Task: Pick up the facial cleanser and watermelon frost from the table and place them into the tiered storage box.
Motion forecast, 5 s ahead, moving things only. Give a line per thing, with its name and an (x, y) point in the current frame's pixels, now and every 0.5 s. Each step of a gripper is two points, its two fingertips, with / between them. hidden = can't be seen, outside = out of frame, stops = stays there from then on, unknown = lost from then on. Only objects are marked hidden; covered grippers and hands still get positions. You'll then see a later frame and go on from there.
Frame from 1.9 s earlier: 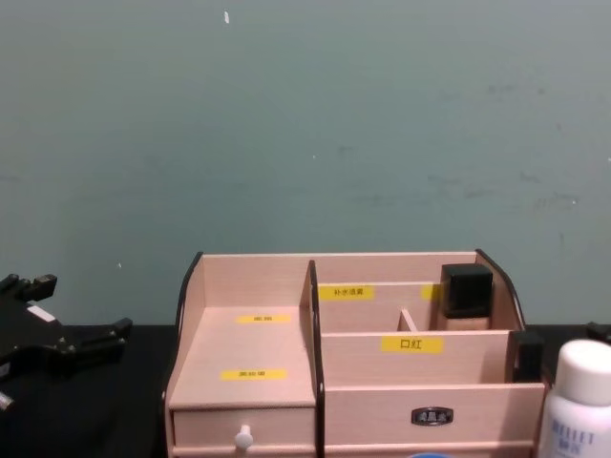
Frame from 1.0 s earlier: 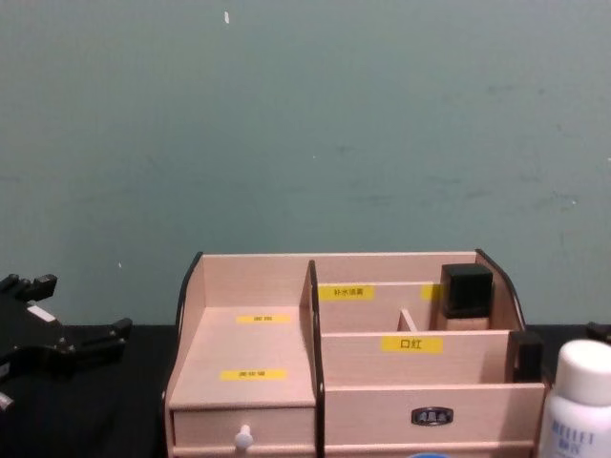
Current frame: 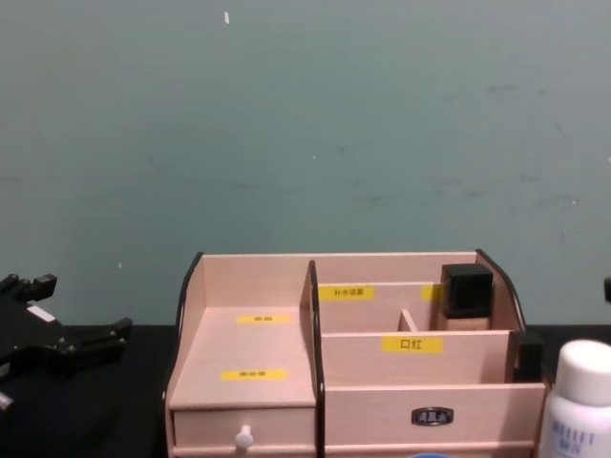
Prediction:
robot's right gripper: outside outside outside outside outside outside (567, 445)/outside (550, 437)/outside (543, 440)/(605, 398) (544, 440)/(604, 399) (555, 430)/(592, 405)

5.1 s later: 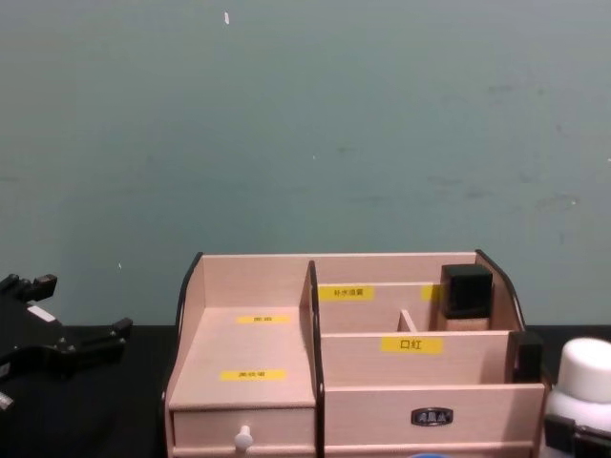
white spray bottle: (578, 440) (569, 414) (550, 358) (508, 290) (442, 235) (399, 228) (383, 233) (377, 241) (376, 248) (375, 274) (366, 292)
robot's right gripper: (555, 430)/(592, 405) (555, 428)/(592, 403) (548, 382)/(584, 357) (485, 256)/(521, 238) (413, 202)/(451, 187) (375, 201)/(414, 187) (360, 210)/(398, 197) (355, 219)/(393, 205) (354, 223)/(392, 209) (352, 258)/(389, 243) (348, 272)/(385, 256)

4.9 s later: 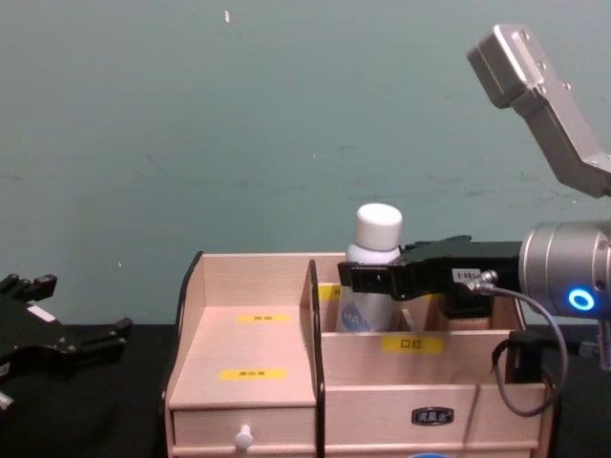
robot's right gripper: (348, 273)/(384, 257) (340, 275)/(393, 252) (353, 248)/(415, 222) (427, 291)/(490, 255) (484, 436)/(545, 380) outside outside outside outside/(470, 456) outside/(462, 453) outside/(458, 456)

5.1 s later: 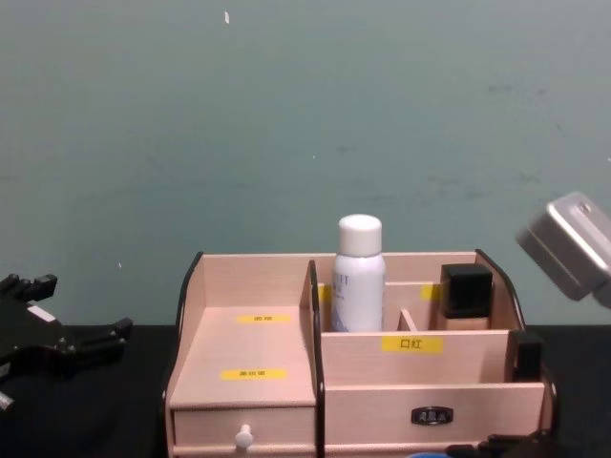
clear jar with blue lid: (430, 456) (429, 456) (411, 441) (338, 399) (309, 365) (281, 332) (267, 324) (264, 333) stops
robot's right gripper: outside outside outside/(440, 421) (294, 374)/(349, 334) (238, 325)/(296, 293) (245, 293)/(299, 267) (237, 306)/(290, 281) (238, 313)/(290, 288) (236, 314)/(293, 287) (239, 270)/(313, 240) (333, 157)/(414, 132)

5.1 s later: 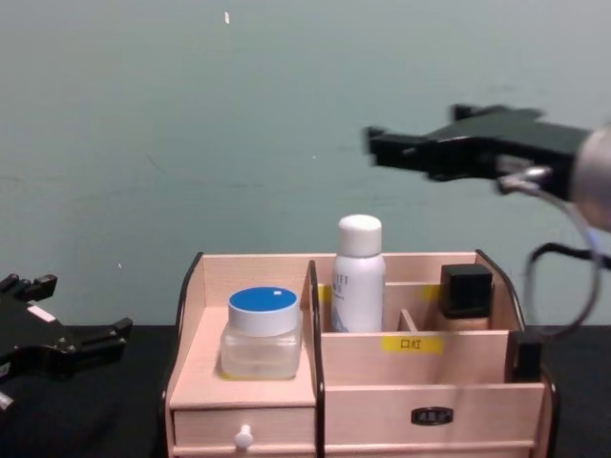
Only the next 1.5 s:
robot's right gripper: (374, 140)/(457, 116) (545, 164)/outside (566, 252)/outside (563, 275)/outside

